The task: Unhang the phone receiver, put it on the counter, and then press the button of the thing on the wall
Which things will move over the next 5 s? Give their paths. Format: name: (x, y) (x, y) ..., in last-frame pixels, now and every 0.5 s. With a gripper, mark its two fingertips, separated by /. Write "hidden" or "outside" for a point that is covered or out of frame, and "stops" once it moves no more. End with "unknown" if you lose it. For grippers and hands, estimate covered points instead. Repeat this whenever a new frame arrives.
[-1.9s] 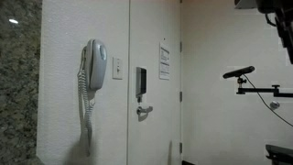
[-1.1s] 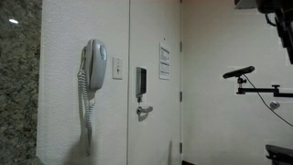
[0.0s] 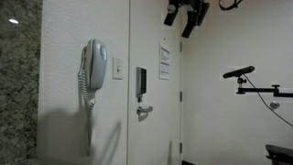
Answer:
gripper: (184, 38)/(168, 26) (168, 30)/(150, 17) (168, 29)/(150, 17) (163, 27)/(145, 17) (152, 20)/(132, 12) (135, 15)/(112, 2) (134, 15)/(111, 2) (134, 15)/(111, 2) (134, 16)/(111, 4) (130, 19)/(108, 9) (124, 21)/(101, 12)

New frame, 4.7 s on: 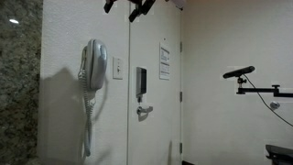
gripper: (128, 19)/(106, 10) (122, 23)/(101, 15) (120, 36)/(98, 29) (115, 44)/(93, 40) (116, 43)/(94, 38) (118, 48)/(97, 43) (119, 52)/(99, 49) (113, 48)/(92, 45) (110, 50)/(89, 48) (107, 54)/(95, 52) (106, 53)/(96, 52)

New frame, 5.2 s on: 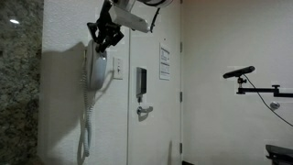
gripper: (101, 51)/(96, 51) (96, 50)/(96, 50) (98, 49)/(91, 49) (109, 53)/(89, 53) (118, 61)/(98, 63) (117, 62)/(98, 63) (112, 61)/(92, 61) (109, 61)/(89, 61) (107, 62)/(87, 63) (106, 64)/(88, 64) (105, 65)/(93, 66)

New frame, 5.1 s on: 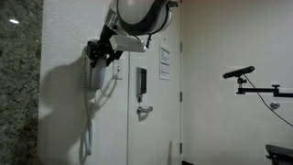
white phone receiver: (98, 65) (99, 65) (100, 66) (100, 65) (97, 63) (91, 62) (72, 62) (54, 62) (37, 65) (25, 75) (12, 85)
gripper: (105, 65)/(93, 66) (106, 65)/(93, 66) (108, 65)/(95, 67) (107, 63)/(93, 65) (101, 59)/(86, 61) (101, 60)/(86, 62) (88, 60)/(71, 63) (65, 52)/(46, 58) (36, 49)/(13, 58) (22, 48)/outside (15, 56)/outside

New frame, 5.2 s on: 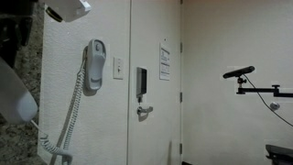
white phone receiver: (7, 89) (2, 129) (4, 146) (7, 157) hidden hidden hidden hidden hidden hidden hidden
gripper: (1, 68)/outside outside outside outside outside outside outside outside outside outside outside

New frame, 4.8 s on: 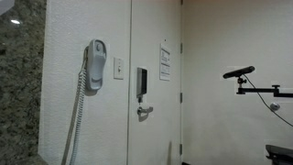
gripper: outside (31, 134)/outside (55, 132)/outside (43, 128)/outside (56, 102)/(42, 150) (78, 101)/(64, 144) (106, 111)/(91, 151) (146, 111)/(139, 147) (187, 112)/(188, 146) (185, 104)/(189, 141) (158, 58)/(154, 80)

